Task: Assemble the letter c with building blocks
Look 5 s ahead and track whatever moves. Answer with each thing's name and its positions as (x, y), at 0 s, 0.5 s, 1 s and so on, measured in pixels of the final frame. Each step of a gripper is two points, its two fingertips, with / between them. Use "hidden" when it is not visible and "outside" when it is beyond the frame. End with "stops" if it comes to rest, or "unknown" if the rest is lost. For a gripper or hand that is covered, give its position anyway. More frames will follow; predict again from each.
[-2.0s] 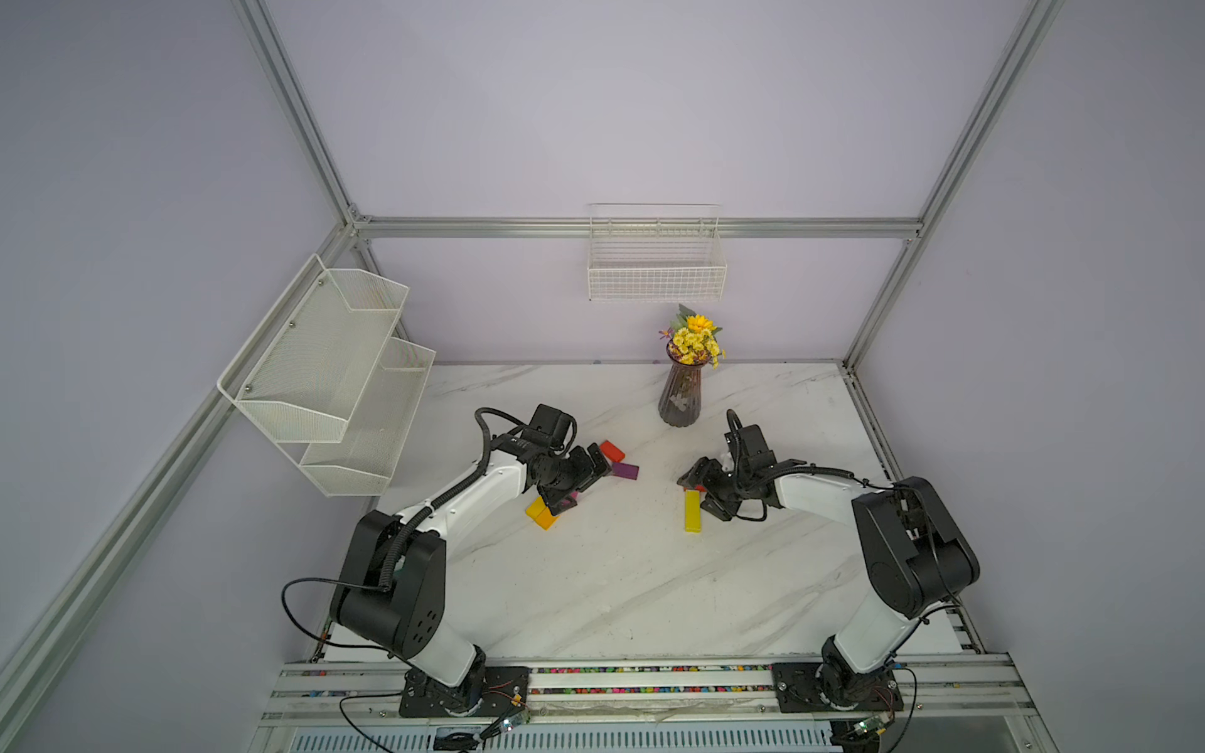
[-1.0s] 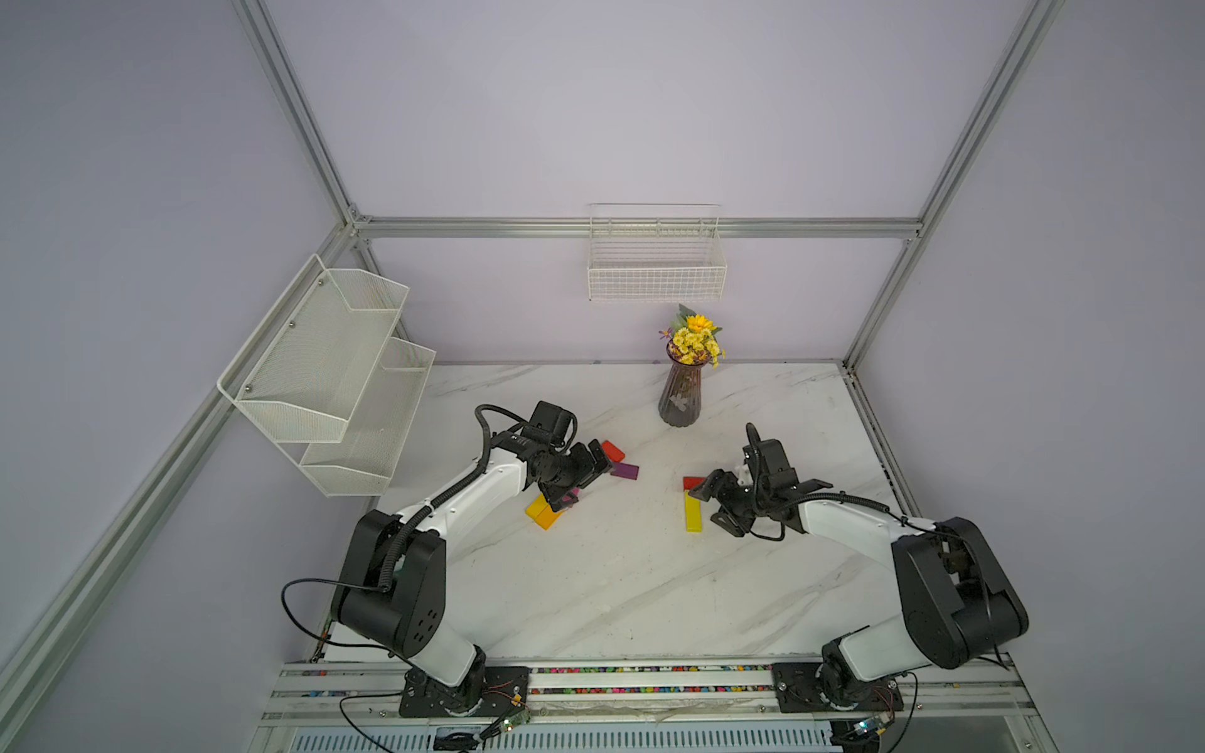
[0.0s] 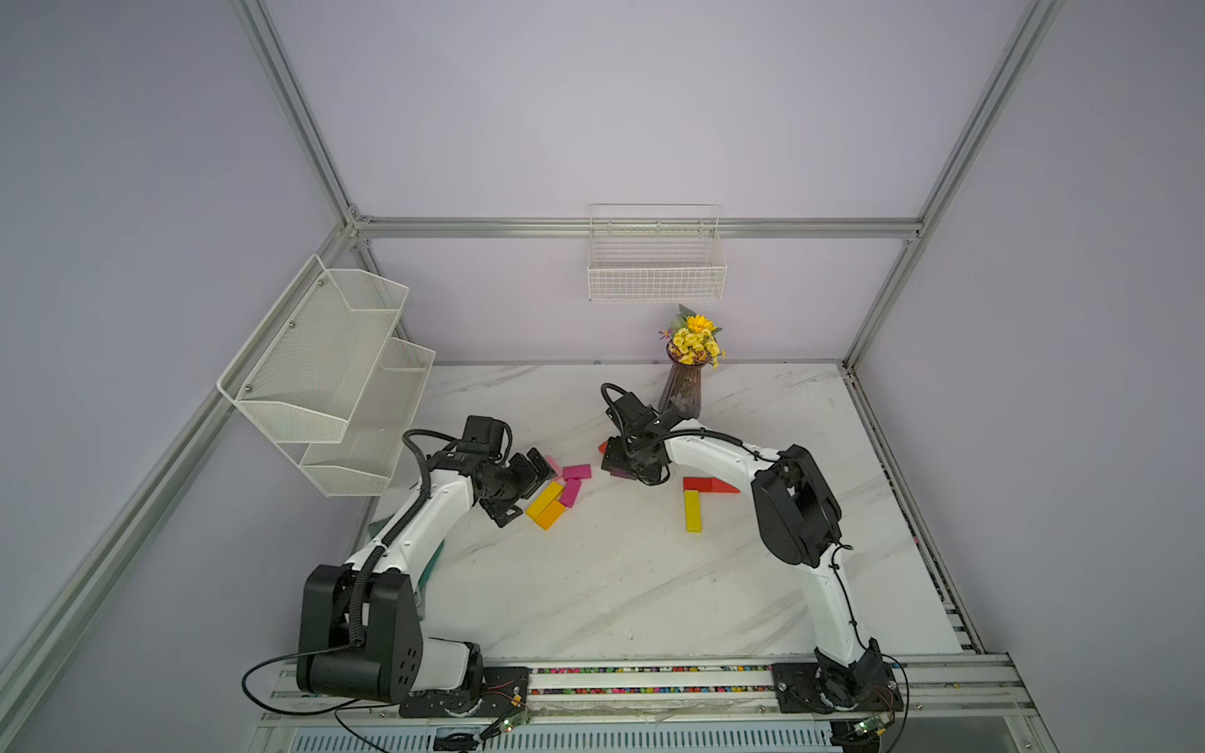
robot's left gripper: (523, 509)/(555, 474) (524, 509)/(554, 474) (523, 508)/(552, 473) (534, 502)/(565, 469) (572, 529)/(608, 500) (573, 526)/(609, 496) (577, 520)/(612, 490) stops
robot's right gripper: (607, 464)/(640, 473) (609, 466)/(641, 472) (606, 470)/(632, 474) (635, 474)/(664, 479) (696, 540)/(727, 544) (692, 549)/(723, 551) (689, 550)/(719, 553) (683, 544)/(712, 547) stops

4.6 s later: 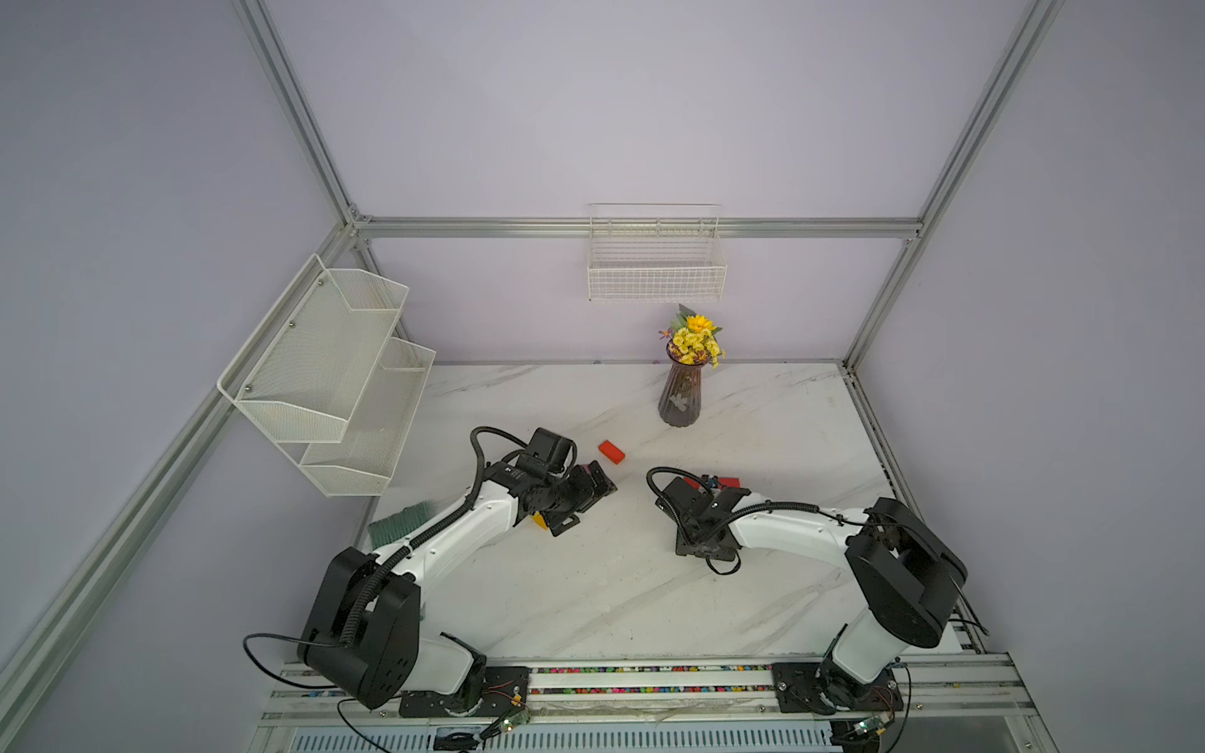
robot's right gripper: (688, 541)/(717, 545) (690, 539)/(720, 543) (691, 539)/(720, 543) (690, 536)/(720, 540) (688, 535)/(721, 539) (681, 510)/(724, 522) (681, 551)/(720, 568) (674, 545)/(712, 563) (671, 536)/(708, 554) stops

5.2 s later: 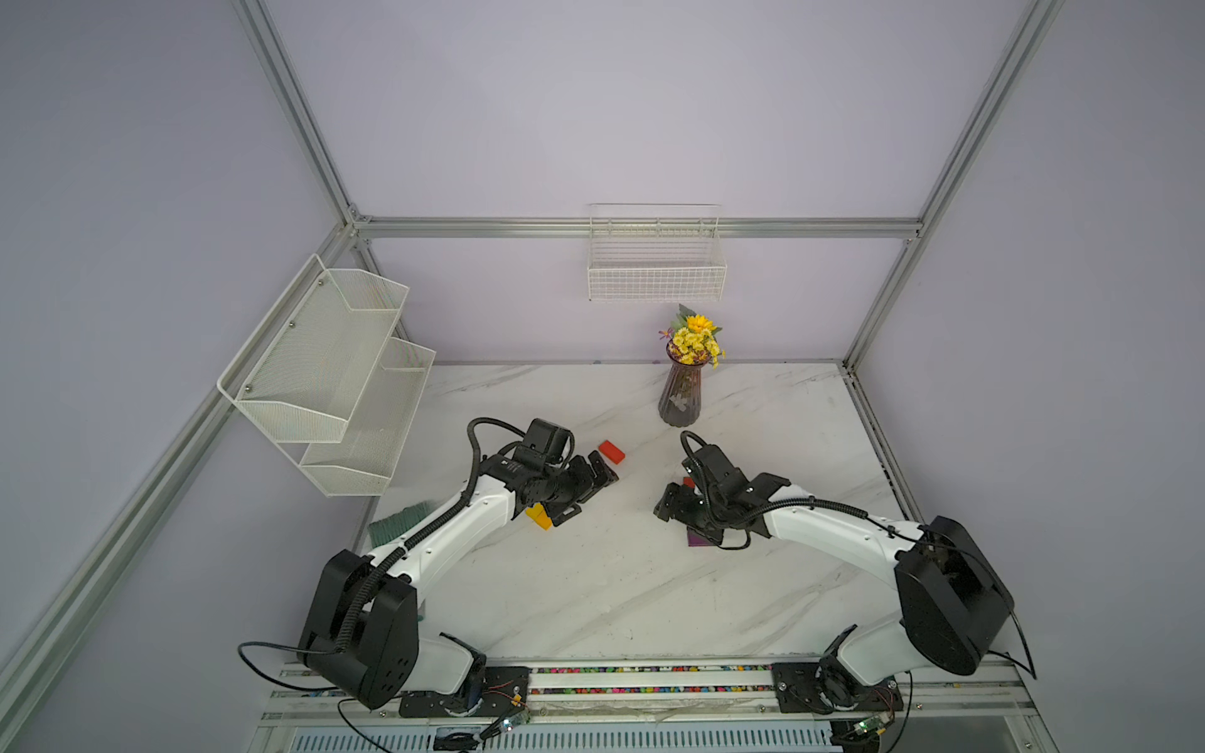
red block: (612, 452) (612, 452) (612, 452) hidden hidden hidden (757, 561) (751, 557) hidden hidden hidden
robot's left gripper: (581, 507)/(616, 477) (531, 512)/(563, 477) (525, 513)/(554, 477) (528, 514)/(555, 477) (534, 506)/(561, 471) (587, 505)/(620, 475) (611, 506)/(645, 476) (618, 506)/(653, 477) stops
robot's right gripper: (656, 510)/(690, 528) (611, 469)/(645, 474) (601, 450)/(629, 447) (603, 456)/(615, 453) (648, 461)/(662, 461) (746, 528)/(760, 534) (755, 554)/(769, 561) (751, 553)/(765, 559) (735, 550)/(763, 565) (712, 537)/(737, 552) (721, 523)/(760, 536)

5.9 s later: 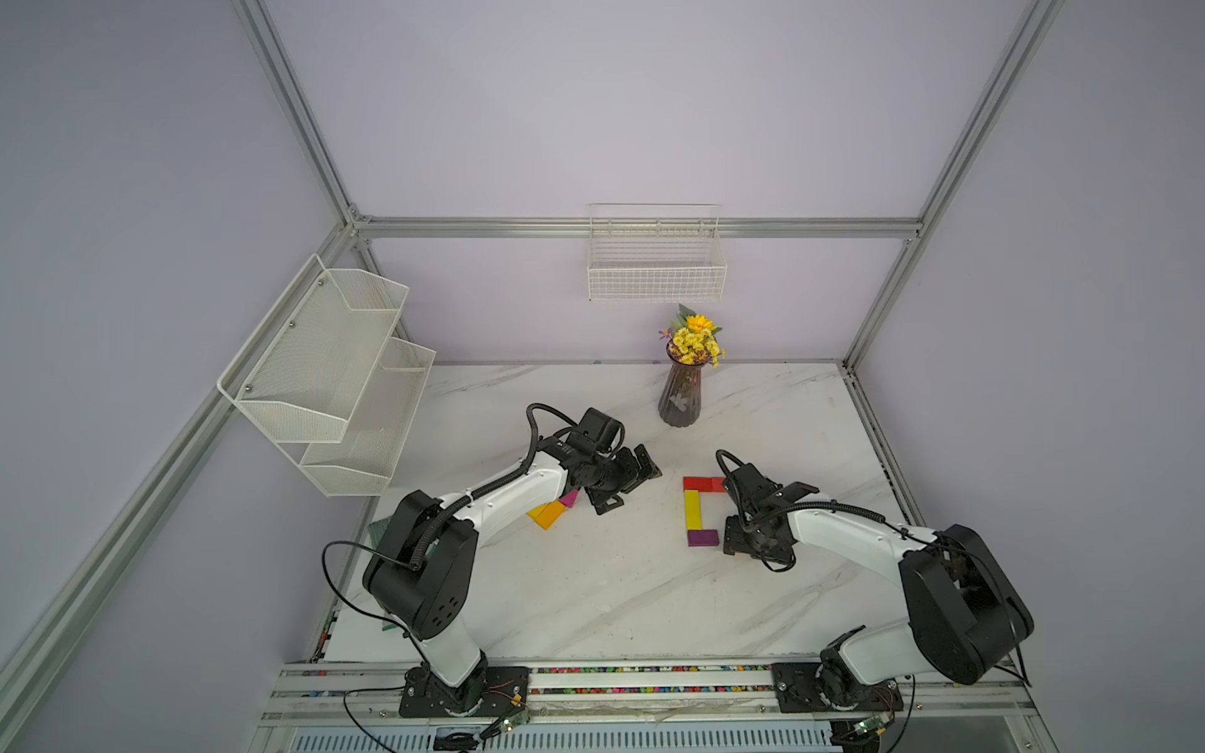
robot's right gripper: (732, 545)/(769, 553) (733, 543)/(763, 548) (727, 536)/(756, 540) (725, 534)/(753, 538) (724, 534)/(753, 538) (725, 534)/(754, 539) (726, 537)/(756, 541) (722, 537)/(759, 543) (717, 518)/(757, 533) (718, 533)/(752, 554) (715, 547)/(746, 571)

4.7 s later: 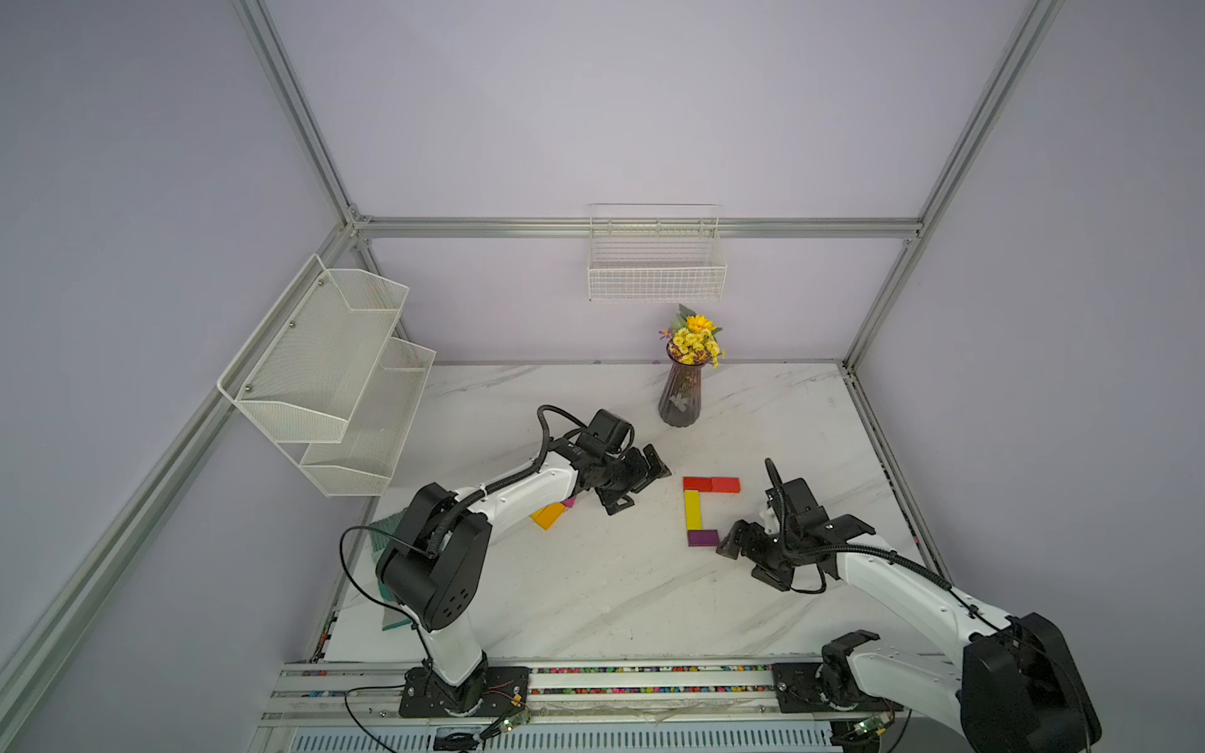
robot's left gripper: (635, 501)/(670, 473) (635, 500)/(670, 473) (635, 500)/(670, 473) (635, 501)/(670, 473) (636, 501)/(670, 473) (644, 512)/(681, 487) (653, 525)/(690, 500) (655, 522)/(692, 497) stops
robot's right gripper: (718, 550)/(751, 573) (712, 540)/(742, 565) (708, 531)/(735, 556) (705, 527)/(731, 552) (717, 504)/(746, 528) (737, 510)/(770, 532) (733, 517)/(766, 537) (725, 519)/(756, 540) (725, 523)/(756, 542) (719, 523)/(748, 542) (717, 520)/(745, 540)

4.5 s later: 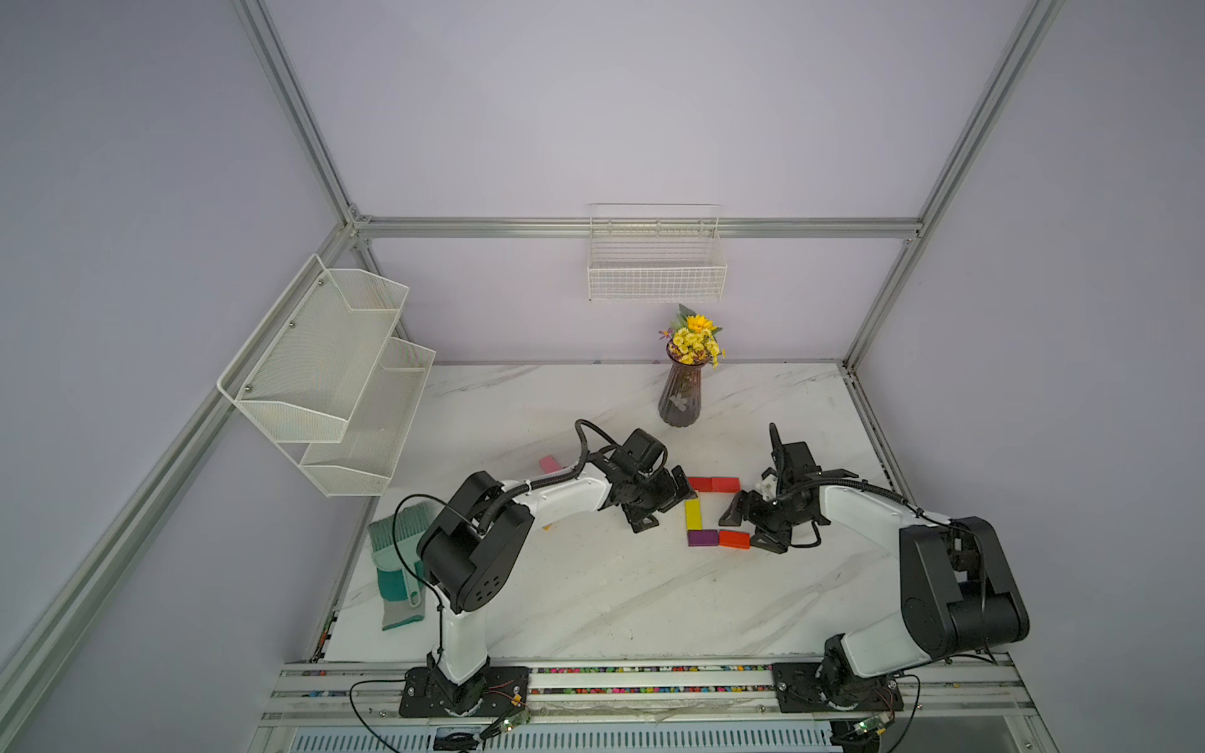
robot's left gripper: (660, 521)/(696, 496) (663, 522)/(700, 497) (665, 526)/(702, 501) (677, 535)/(714, 511) (685, 536)/(722, 511) (689, 541)/(726, 516) (689, 541)/(726, 516) (689, 537)/(725, 512) (688, 537)/(725, 511) (670, 530)/(706, 503) (556, 482)/(593, 454)
robot's right gripper: (719, 523)/(748, 542) (717, 521)/(745, 540) (716, 518)/(744, 538) (720, 519)/(749, 539) (721, 522)/(749, 542) (721, 523)/(749, 543) (720, 524)/(747, 544) (720, 524)/(747, 544) (719, 523)/(748, 545) (725, 501)/(753, 524) (666, 465)/(695, 481)

